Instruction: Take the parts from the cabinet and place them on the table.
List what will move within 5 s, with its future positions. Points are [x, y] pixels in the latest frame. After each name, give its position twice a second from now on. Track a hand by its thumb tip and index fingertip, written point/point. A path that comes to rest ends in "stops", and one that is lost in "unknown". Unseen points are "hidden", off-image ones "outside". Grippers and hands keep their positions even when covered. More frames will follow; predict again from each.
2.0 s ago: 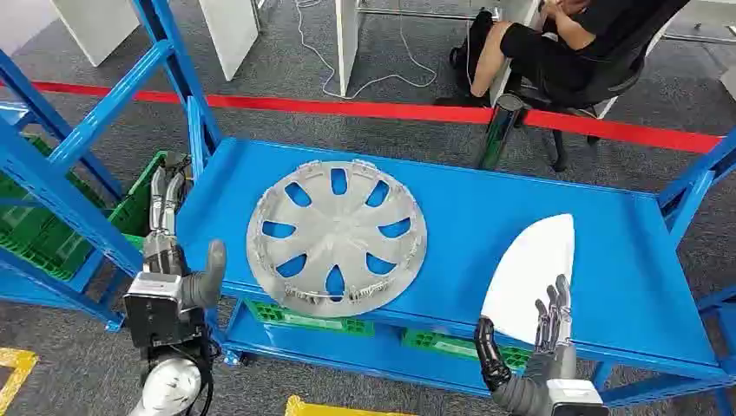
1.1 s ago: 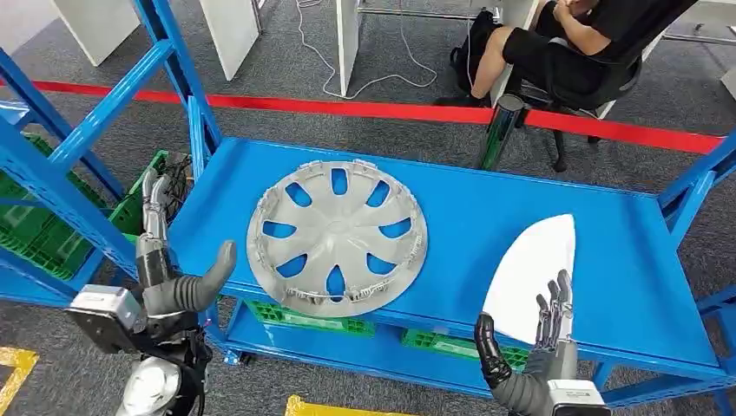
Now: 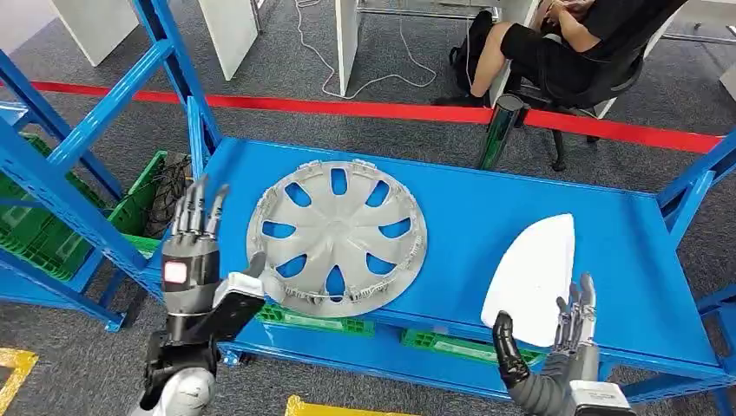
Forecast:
left robot hand: [260, 255]/[225, 186] [290, 279]/[282, 218] [304, 294]/[306, 251] [304, 297]/[305, 258] [305, 300]/[304, 266] [312, 299]/[315, 265] [322, 297]/[329, 263] [331, 294]/[344, 260] [335, 295]/[349, 265] [336, 295]/[349, 271] [335, 295]/[351, 273]
right robot hand: [504, 314]/[588, 275] [524, 313]/[611, 279] [535, 316]/[622, 285] [537, 317]/[624, 286] [539, 317]/[626, 287] [539, 313]/[626, 283] [539, 307]/[626, 278] [538, 301]/[626, 272] [534, 300]/[621, 271] [530, 299]/[615, 269] [527, 297]/[611, 266]

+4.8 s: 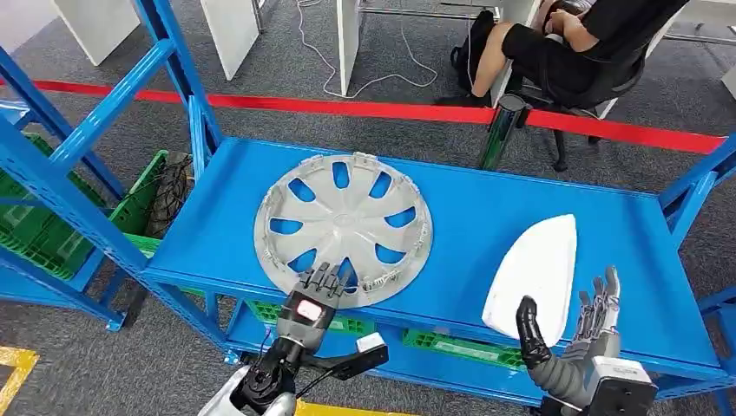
gray plastic hubcap: [343, 230] [337, 236] [335, 231] [326, 222] [304, 206] [282, 190] [284, 186] [270, 184] stops
left robot hand: [336, 295]/[348, 274] [335, 294]/[355, 271] [331, 287]/[348, 261] [319, 277]/[328, 244] [289, 259]/[281, 216] [260, 241]/[233, 187] [261, 238]/[233, 183] [247, 240]/[215, 184] stops
right robot hand: [528, 298]/[612, 268] [526, 296]/[609, 264] [525, 302]/[609, 269] [525, 307]/[611, 274] [528, 312]/[614, 279] [530, 317]/[618, 284] [538, 325]/[628, 294] [528, 319]/[616, 285] [535, 322]/[624, 289] stops

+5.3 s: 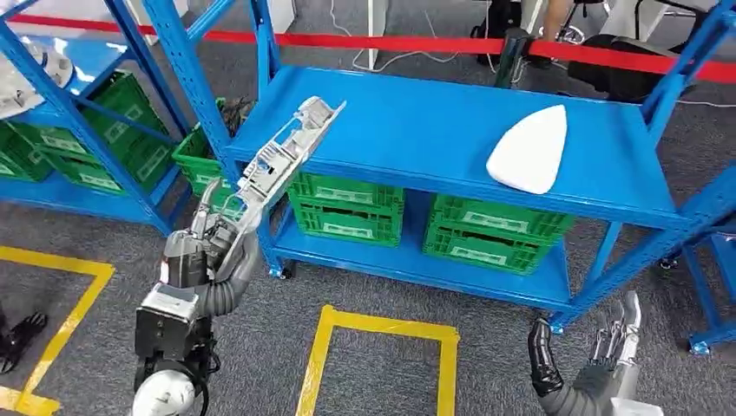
gray plastic hubcap: [276, 180] [241, 171] [243, 164] [205, 161] [199, 161] [188, 166] [207, 164] [198, 169] [210, 159] [200, 162] [199, 160]
left robot hand: [252, 236]/[219, 180] [219, 236]/[175, 184] [222, 231]/[177, 176] [185, 229]/[128, 175] [180, 229]/[121, 178] [170, 235]/[109, 186] [188, 232]/[131, 182] [181, 239]/[121, 186] [192, 229]/[133, 179] [183, 233]/[124, 185] [184, 232]/[124, 183]
right robot hand: [541, 321]/[633, 292] [526, 311]/[615, 277] [535, 301]/[629, 267] [504, 286]/[591, 242] [520, 300]/[582, 247] [545, 310]/[562, 244] [575, 324]/[580, 255] [568, 318]/[567, 249] [588, 331]/[591, 259] [575, 329]/[576, 256] [577, 330]/[576, 258]

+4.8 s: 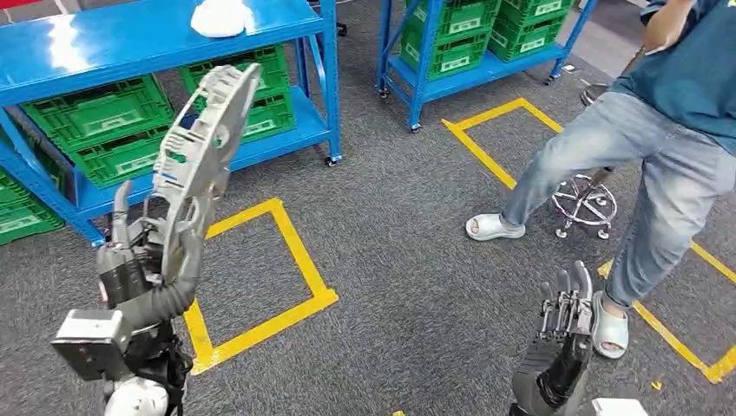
right robot hand: [581, 334]/[580, 262] [570, 324]/[572, 253] [575, 329]/[574, 256] [566, 324]/[566, 253] [569, 325]/[568, 254] [578, 333]/[578, 260] [570, 328]/[569, 257] [580, 330]/[577, 261] [567, 325]/[564, 257] [581, 335]/[579, 266] [580, 335]/[577, 266]

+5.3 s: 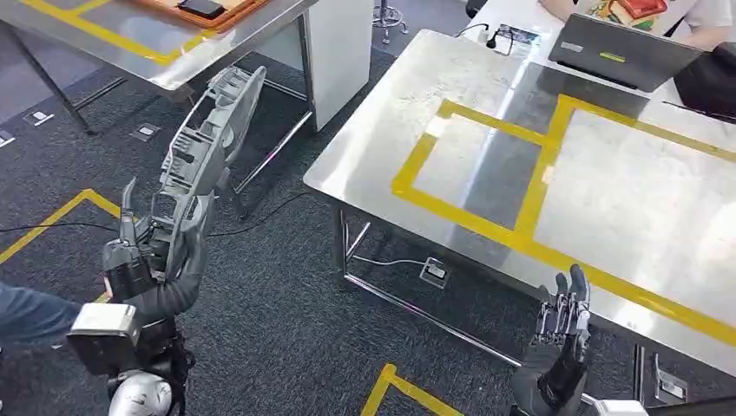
gray plastic hubcap: [208, 160] [204, 159] [207, 157] [211, 157] [213, 160] [198, 167] [195, 167] [193, 168] [210, 161] stops
left robot hand: [192, 230]/[135, 178] [188, 231]/[128, 180] [192, 229]/[133, 177] [195, 230]/[139, 177] [198, 229]/[143, 176] [182, 234]/[122, 184] [180, 235]/[121, 184] [178, 236]/[120, 185] [194, 229]/[143, 171] stops
right robot hand: [578, 336]/[576, 265] [578, 333]/[575, 264] [580, 336]/[577, 267] [581, 337]/[579, 267] [584, 340]/[584, 270] [566, 328]/[567, 259] [565, 327]/[565, 258] [563, 326]/[563, 257] [578, 338]/[577, 268] stops

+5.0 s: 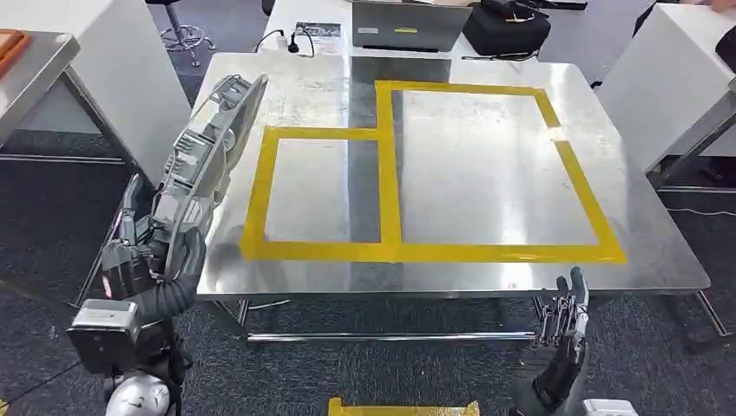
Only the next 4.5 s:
gray plastic hubcap: [210, 164] [200, 169] [195, 172] [201, 171] [206, 170] [198, 171] [209, 159] [204, 161] [256, 163] [325, 161]
left robot hand: [193, 229]/[138, 175] [185, 232]/[128, 182] [181, 234]/[125, 185] [186, 232]/[131, 183] [191, 230]/[138, 181] [185, 233]/[130, 183] [199, 213]/[154, 160] [212, 190]/[195, 130] [273, 176]/[282, 120] [340, 170]/[365, 124]
right robot hand: [576, 338]/[576, 268] [571, 332]/[572, 263] [569, 330]/[570, 261] [572, 335]/[572, 264] [575, 339]/[573, 268] [569, 337]/[566, 265] [576, 333]/[574, 263] [555, 311]/[550, 245] [538, 294]/[527, 225] [525, 284]/[511, 210]

